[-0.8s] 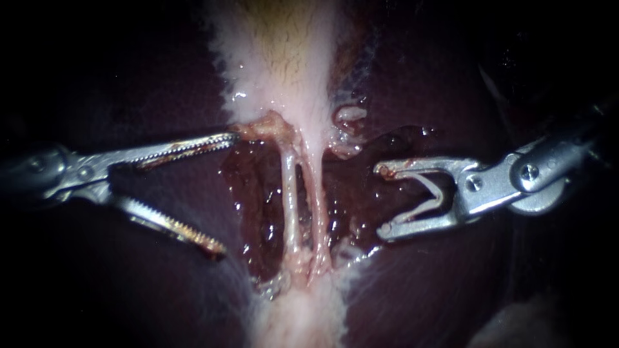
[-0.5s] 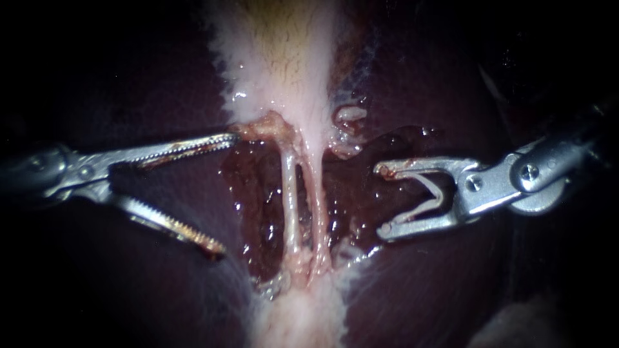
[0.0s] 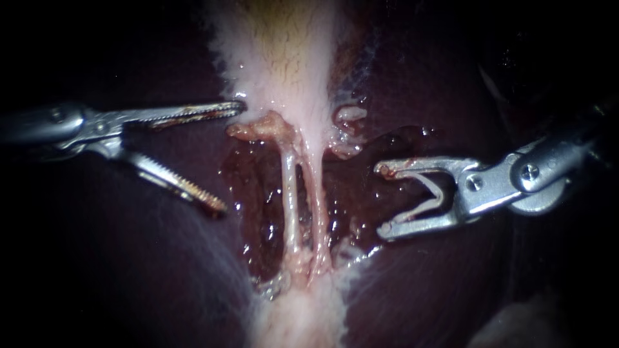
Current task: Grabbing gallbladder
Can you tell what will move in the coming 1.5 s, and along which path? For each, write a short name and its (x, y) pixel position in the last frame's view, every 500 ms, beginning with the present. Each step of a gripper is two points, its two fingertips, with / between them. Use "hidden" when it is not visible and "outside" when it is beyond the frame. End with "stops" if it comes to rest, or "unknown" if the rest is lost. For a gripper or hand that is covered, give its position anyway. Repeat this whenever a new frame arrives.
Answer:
left gripper: (243, 106)/(225, 210) (249, 113)/(237, 185) (255, 119)/(250, 161) (259, 124)/(259, 141)

